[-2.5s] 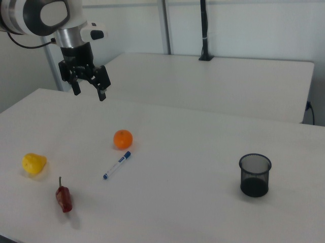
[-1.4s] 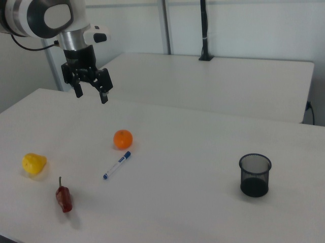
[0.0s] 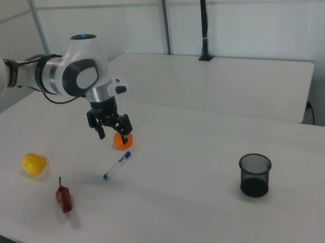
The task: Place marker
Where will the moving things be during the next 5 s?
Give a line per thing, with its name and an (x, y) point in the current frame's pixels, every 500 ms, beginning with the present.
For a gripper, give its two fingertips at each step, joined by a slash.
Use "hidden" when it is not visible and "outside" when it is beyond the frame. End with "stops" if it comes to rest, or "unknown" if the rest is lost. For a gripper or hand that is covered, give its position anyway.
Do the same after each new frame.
blue and white marker: (117, 165) (117, 165) (117, 165) (118, 165) (119, 163) (123, 156) (125, 149) (116, 131) (107, 114) (119, 107) (157, 112)
gripper: (126, 142)/(105, 138) (129, 157)/(110, 152) (128, 164)/(109, 159) (128, 168)/(112, 164) (124, 166)/(121, 165) (125, 164)/(122, 163) (130, 150)/(126, 149) (122, 127)/(119, 126) (109, 110)/(105, 109) (115, 106)/(112, 105) (165, 114)/(161, 112)

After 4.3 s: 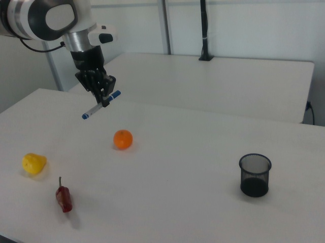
blue and white marker: (102, 105) (139, 110) (182, 116) (228, 124) (247, 131) (262, 138) (264, 153) (258, 171) stops
gripper: (107, 105)/(103, 104) (142, 109)/(138, 108) (196, 122)/(192, 120) (236, 125)/(232, 123) (262, 134)/(258, 132) (273, 139)/(270, 137) (264, 146)/(260, 144) (267, 152)/(251, 141) (269, 148)/(248, 135) (257, 133)/(236, 119) (173, 115)/(158, 101)

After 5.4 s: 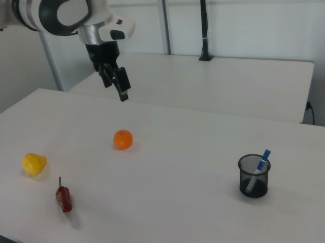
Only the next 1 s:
gripper: (125, 99)/(110, 87) (101, 93)/(82, 84) (102, 94)/(78, 90)

